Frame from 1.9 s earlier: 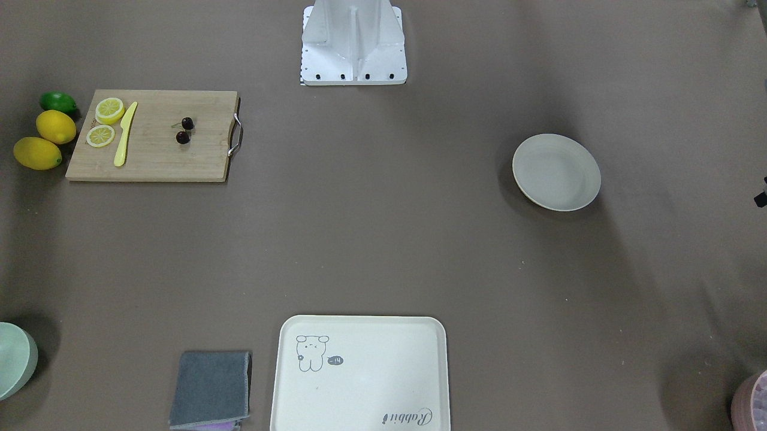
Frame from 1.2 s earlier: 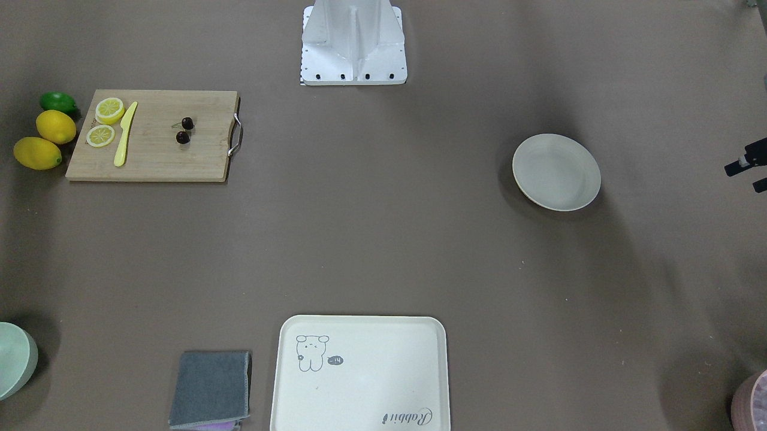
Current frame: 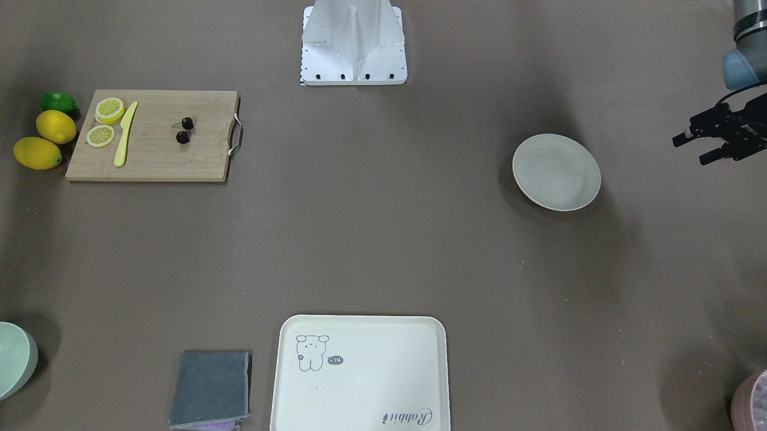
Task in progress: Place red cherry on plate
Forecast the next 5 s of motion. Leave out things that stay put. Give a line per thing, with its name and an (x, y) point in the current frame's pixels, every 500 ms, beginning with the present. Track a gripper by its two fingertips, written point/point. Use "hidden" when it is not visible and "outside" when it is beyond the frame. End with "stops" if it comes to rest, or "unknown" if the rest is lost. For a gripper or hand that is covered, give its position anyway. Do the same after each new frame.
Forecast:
round cream plate: (556, 172) (556, 172) (556, 172) (556, 172) (556, 172) (555, 172) (554, 162) (517, 178) (471, 191) (412, 195) (358, 198)
robot's left gripper: (700, 161)/(674, 143) (641, 182)/(615, 163) (601, 180)/(577, 161) (603, 176)/(579, 158) (601, 176)/(581, 160) (593, 173)/(587, 168) (589, 175)/(588, 175) (566, 183)/(565, 182) (510, 203)/(509, 202) (430, 207)/(429, 207) (404, 201)/(403, 200)

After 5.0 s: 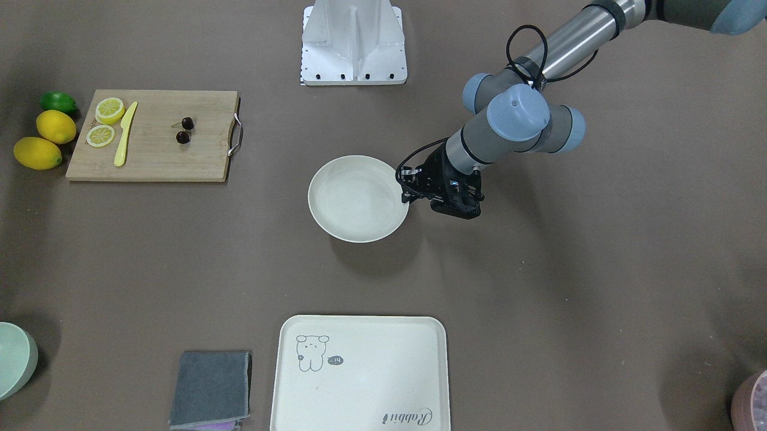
robot's left gripper: (405, 201)/(404, 201) (398, 198)/(396, 197) (408, 198)/(397, 195) (440, 188)/(405, 177) (541, 179)/(508, 163) (657, 186)/(627, 174) (766, 200)/(740, 201) outside outside outside outside/(762, 155)
robot's right gripper: outside outside outside outside outside outside outside outside outside (32, 77)/outside (54, 90)/outside

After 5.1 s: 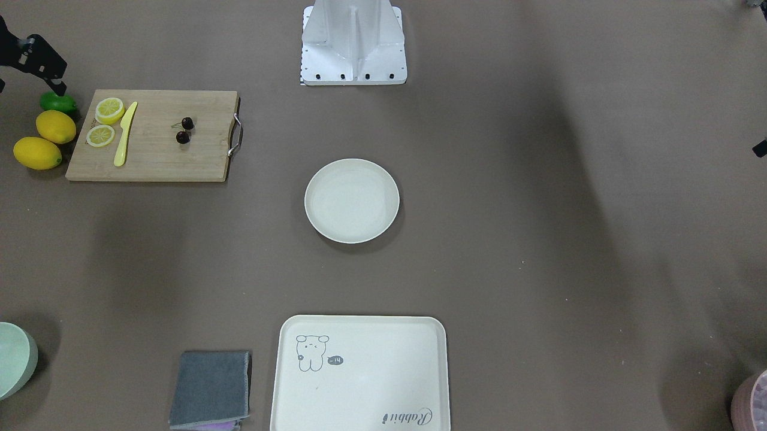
pair of dark red cherries: (183, 131) (183, 131) (183, 131) (183, 131) (183, 131) (183, 131) (183, 131) (183, 131) (183, 130) (180, 127) (164, 116)
robot's left gripper: outside/(757, 155) outside/(746, 151) outside/(746, 149) outside/(749, 149) outside/(754, 146) outside/(754, 140) stops
robot's right gripper: (61, 93)/(4, 90) (133, 98)/(80, 95) (174, 97)/(125, 93) (198, 105)/(152, 102) (198, 120)/(156, 120) (200, 127)/(162, 126) (202, 127)/(171, 126) (197, 128)/(178, 128) (189, 129)/(182, 129) (189, 123)/(181, 123) (162, 108)/(154, 108)

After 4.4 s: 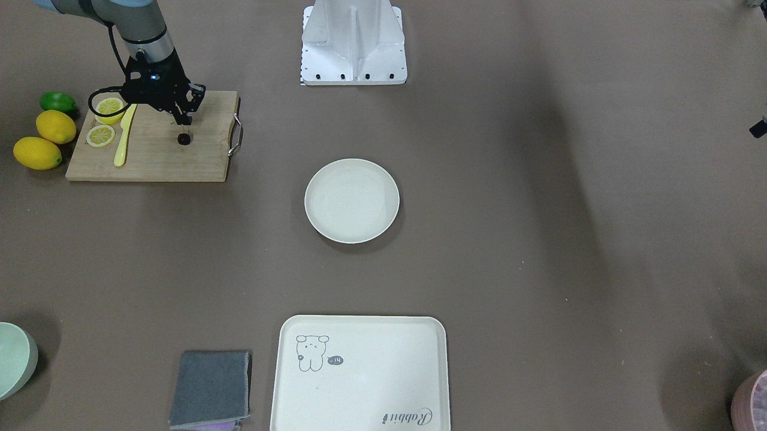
pair of dark red cherries: (183, 129) (164, 118) (184, 106) (208, 94) (250, 98) (303, 125) (325, 156) (348, 188) (355, 201) stops
robot's left gripper: outside/(754, 136) outside/(754, 135) outside/(752, 129) outside/(750, 126) outside/(750, 125) outside/(747, 124) outside/(749, 125) outside/(757, 124) stops
robot's right gripper: (189, 125)/(182, 125) (170, 112)/(163, 112) (143, 86)/(135, 85) (179, 62)/(170, 62) (252, 88)/(243, 87) (318, 117)/(309, 116) (353, 159)/(345, 158) (366, 187)/(358, 187) (359, 195)/(351, 194) (356, 196)/(348, 196) (371, 182)/(331, 182)

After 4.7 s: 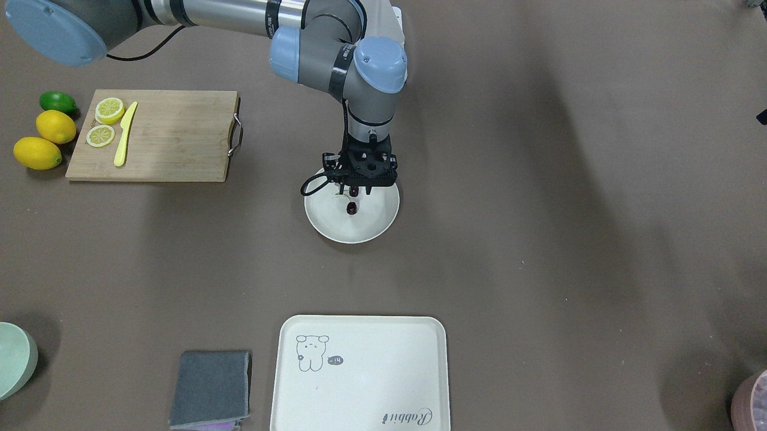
robot's left gripper: outside/(761, 122) outside/(760, 122) outside/(757, 119) outside/(749, 120) outside/(762, 122) outside outside outside outside outside outside
robot's right gripper: (362, 194)/(344, 194) (358, 168)/(314, 169) (265, 159)/(213, 164) (122, 186)/(61, 192) (67, 203)/(2, 216) outside outside outside outside outside outside

